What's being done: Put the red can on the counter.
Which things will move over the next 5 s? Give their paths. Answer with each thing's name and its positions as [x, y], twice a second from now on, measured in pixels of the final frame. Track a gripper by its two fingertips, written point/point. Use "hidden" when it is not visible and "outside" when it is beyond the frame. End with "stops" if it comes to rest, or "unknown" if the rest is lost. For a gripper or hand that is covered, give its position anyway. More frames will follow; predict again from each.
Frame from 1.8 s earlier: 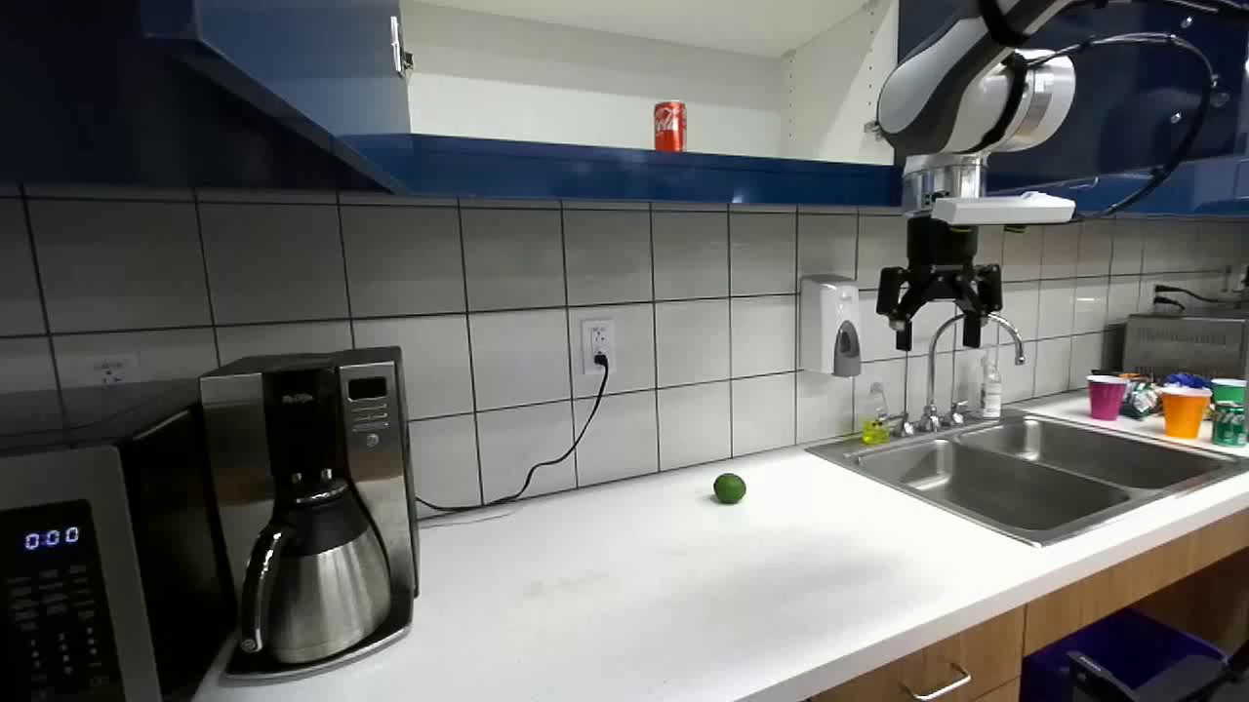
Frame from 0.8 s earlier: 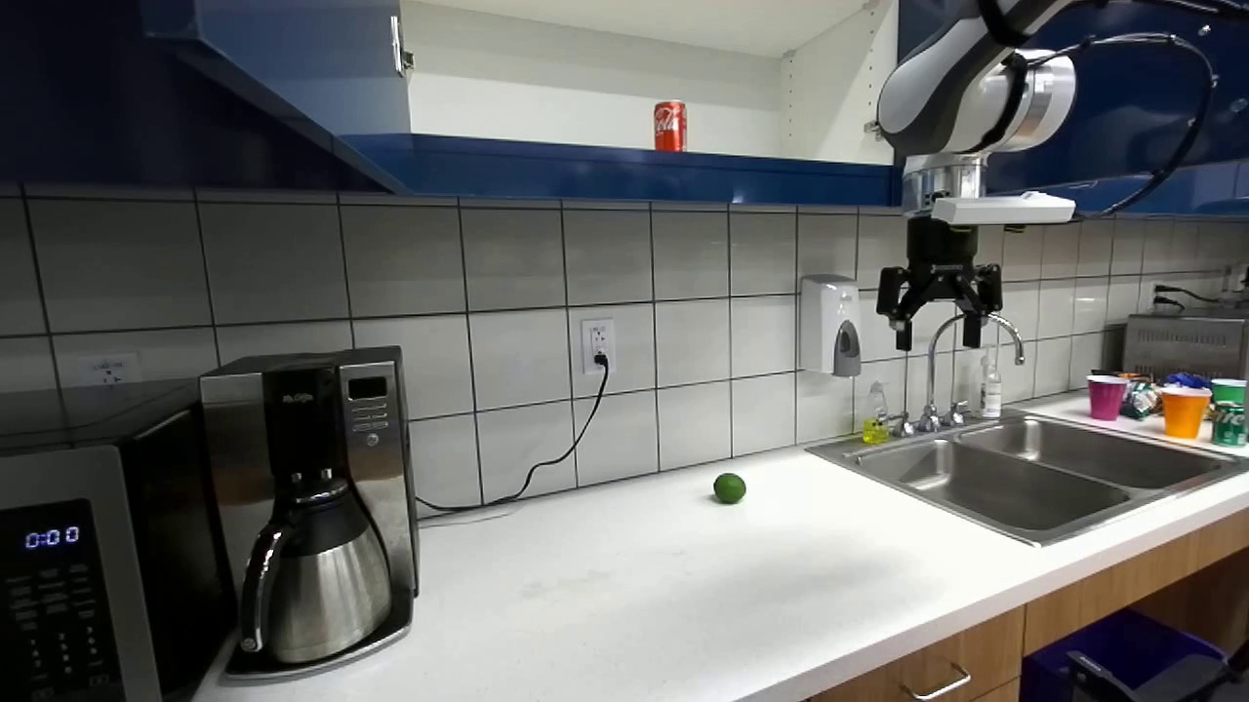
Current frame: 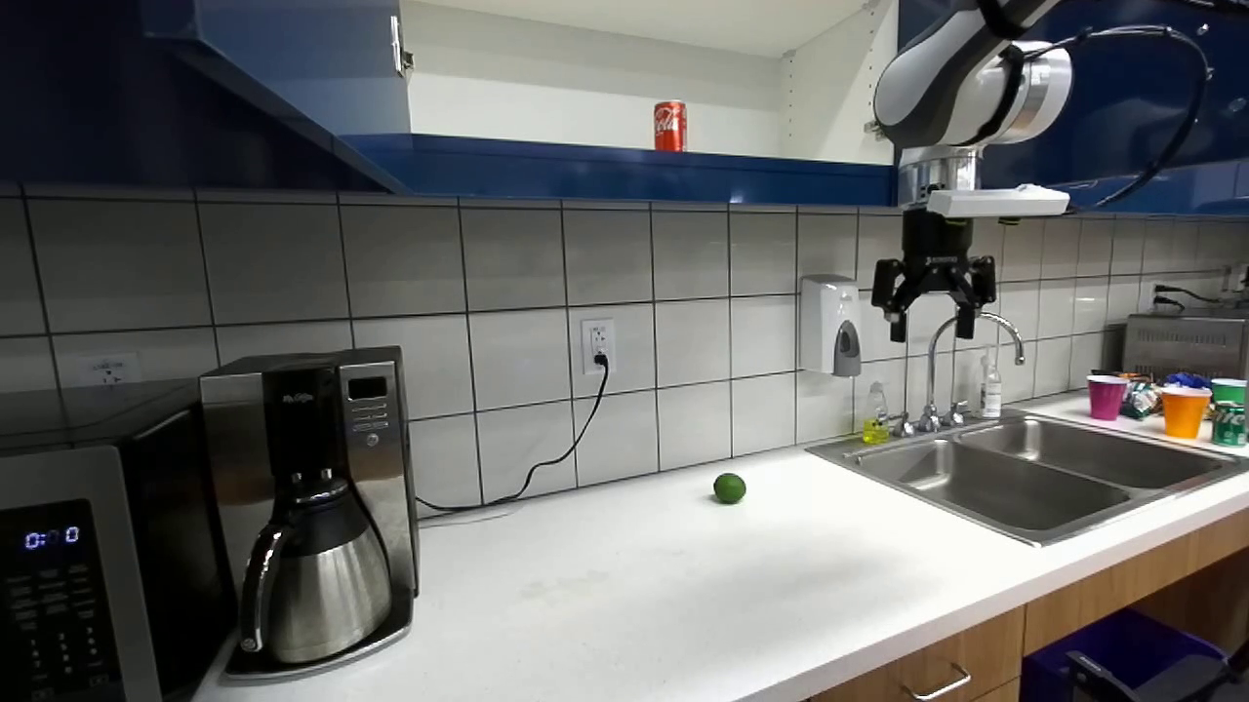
gripper: [963, 339]/[903, 343] [944, 294]/[886, 297] [905, 238]/[850, 239] [859, 176]/[806, 171] [832, 130]/[780, 121] [799, 117]/[747, 108] [769, 114]/[718, 104] [742, 121]/[693, 112] [726, 124]/[678, 115] [716, 123]/[669, 114] [706, 131]/[660, 123]

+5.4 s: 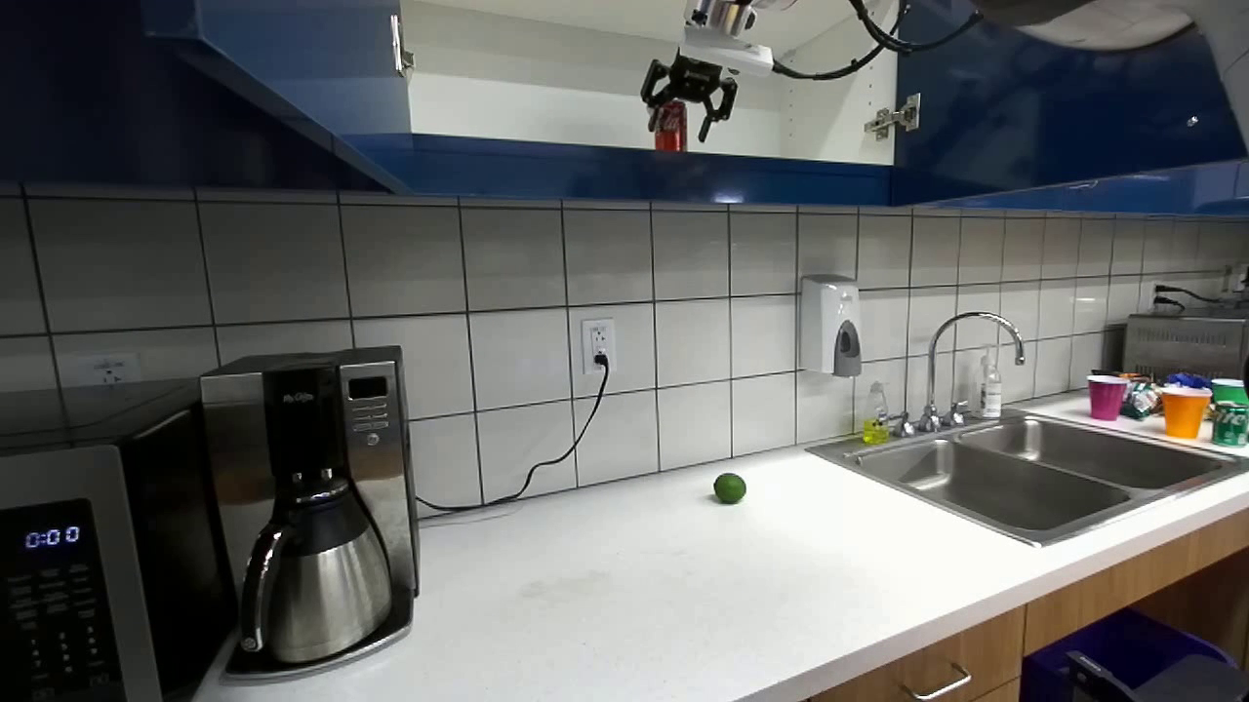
red soda can: [669, 131] [669, 131] [669, 132] [674, 125] [683, 111] [701, 100] [731, 105] [765, 120] [806, 154] [821, 220] [822, 303]
gripper: [700, 139]/[654, 131] [689, 148]/[652, 141] [683, 149]/[653, 143] [688, 138]/[657, 133] [698, 123]/[666, 118] [715, 112]/[682, 106] [740, 113]/[706, 108] [781, 131]/[745, 126] [821, 169]/[785, 165] [838, 235]/[802, 233] [846, 318]/[811, 318]

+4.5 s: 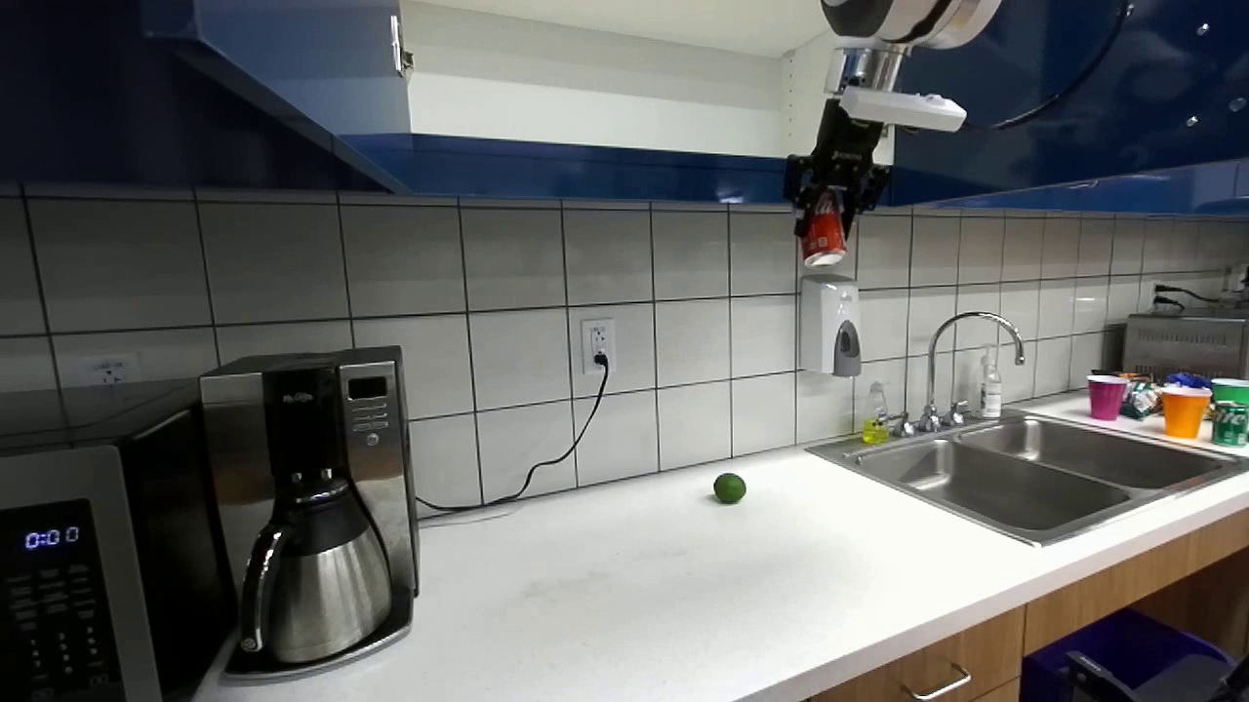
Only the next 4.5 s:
red soda can: [822, 224] [822, 308] [822, 392] [808, 450] [788, 479] [774, 503] [772, 515] [771, 516] [772, 517] [782, 518]
gripper: [839, 239]/[803, 238] [845, 324]/[811, 324] [839, 405]/[806, 406] [825, 460]/[793, 461] [800, 492]/[768, 495] [789, 509]/[758, 512] [787, 524]/[757, 526] [784, 519]/[754, 522] [796, 513]/[753, 518] [824, 493]/[780, 498]

